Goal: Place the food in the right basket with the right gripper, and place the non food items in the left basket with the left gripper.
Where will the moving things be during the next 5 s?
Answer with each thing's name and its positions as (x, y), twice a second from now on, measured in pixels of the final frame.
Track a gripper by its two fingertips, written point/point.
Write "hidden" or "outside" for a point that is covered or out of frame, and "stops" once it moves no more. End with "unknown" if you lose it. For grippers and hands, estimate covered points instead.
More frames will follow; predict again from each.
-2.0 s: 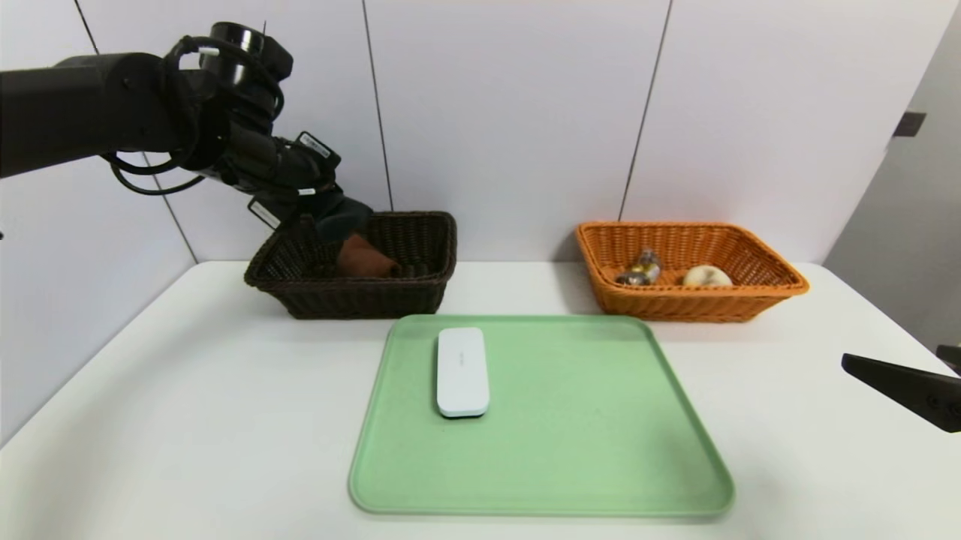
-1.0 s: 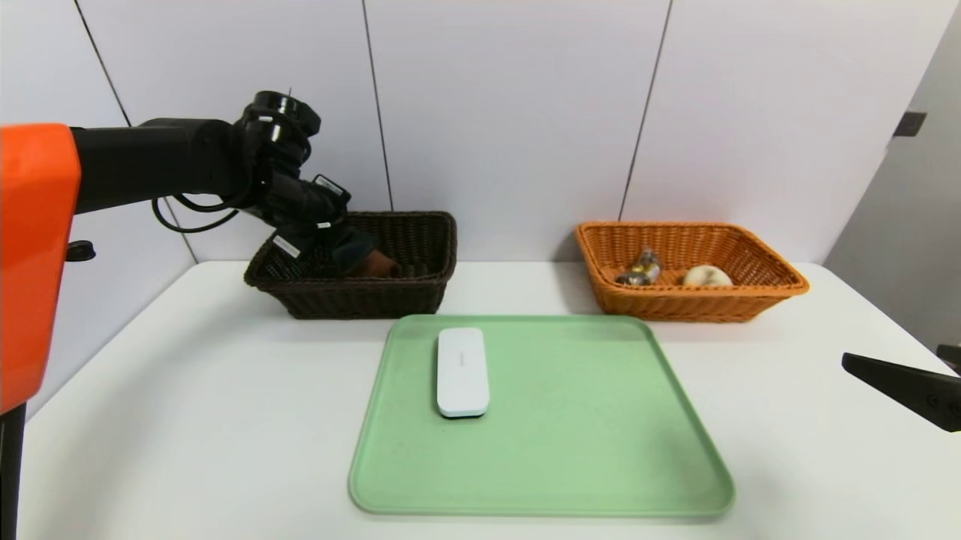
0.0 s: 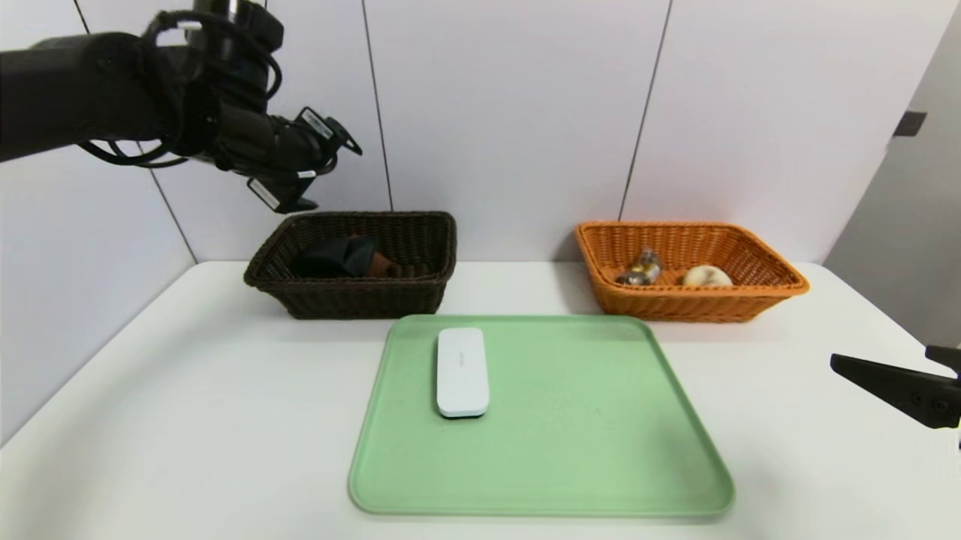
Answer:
robot's left gripper: (316, 202)/(356, 152) (348, 200)/(424, 154) (367, 314)/(470, 298) (414, 351)/(503, 349) (423, 358)/(503, 359) (420, 361)/(495, 358) (423, 367)/(495, 364) (426, 369)/(497, 367) (427, 372)/(497, 372) (440, 371)/(487, 371) (452, 365)/(495, 366)
robot's right gripper: (837, 365)/(928, 355) (836, 365)/(927, 356) (838, 365)/(929, 356) (836, 371)/(928, 361) (836, 376)/(927, 365) (834, 382)/(925, 368) (833, 386)/(924, 372) (831, 390)/(921, 375) (832, 388)/(923, 374) (836, 391)/(928, 375) (846, 394)/(937, 377)

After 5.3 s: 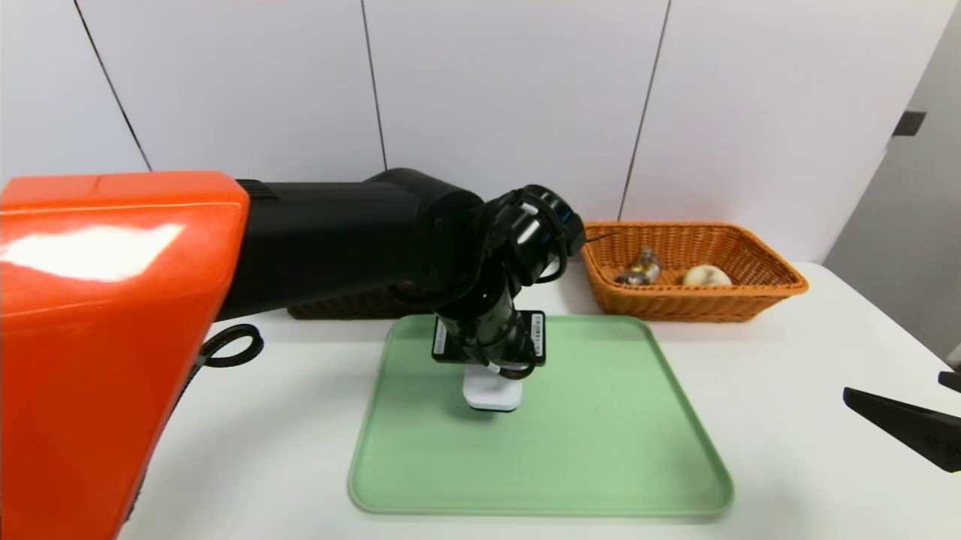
white rectangular case: (494, 361) (498, 277) (424, 209) (371, 198) (336, 216) (313, 231) (314, 236) (315, 240) (310, 249) (303, 253) (303, 253)
robot's left gripper: (476, 355)/(522, 357) (486, 275)/(537, 269) (401, 203)/(448, 191) (347, 196)/(387, 182) (307, 224)/(341, 210) (304, 239)/(336, 226) (306, 244)/(337, 232) (302, 244)/(341, 229) (296, 229)/(347, 209) (292, 181)/(360, 167) (182, 173)/(273, 167)
robot's right gripper: (850, 398)/(941, 381) (849, 398)/(941, 381) (849, 393)/(942, 378) (854, 393)/(947, 378) (855, 396)/(947, 381) (853, 401)/(945, 385) (851, 402)/(942, 386) (852, 402)/(944, 386) (853, 401)/(945, 386) (846, 376)/(939, 366) (792, 270)/(883, 267)

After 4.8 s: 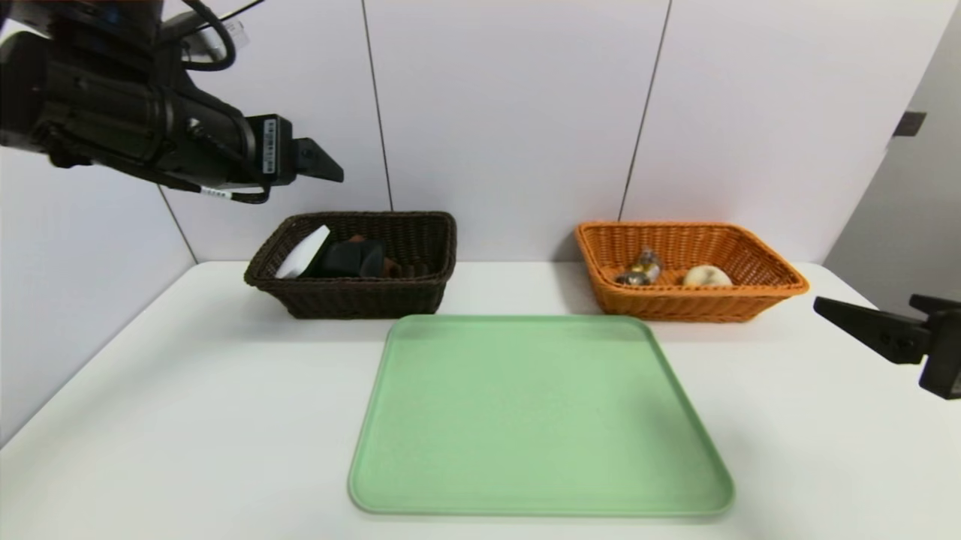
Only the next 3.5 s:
robot's left gripper: (249, 179)/(328, 173) (14, 213)/(133, 200) outside outside outside outside outside outside
robot's right gripper: (812, 294)/(904, 292) (811, 269)/(907, 267) (880, 317)/outside outside outside outside outside outside

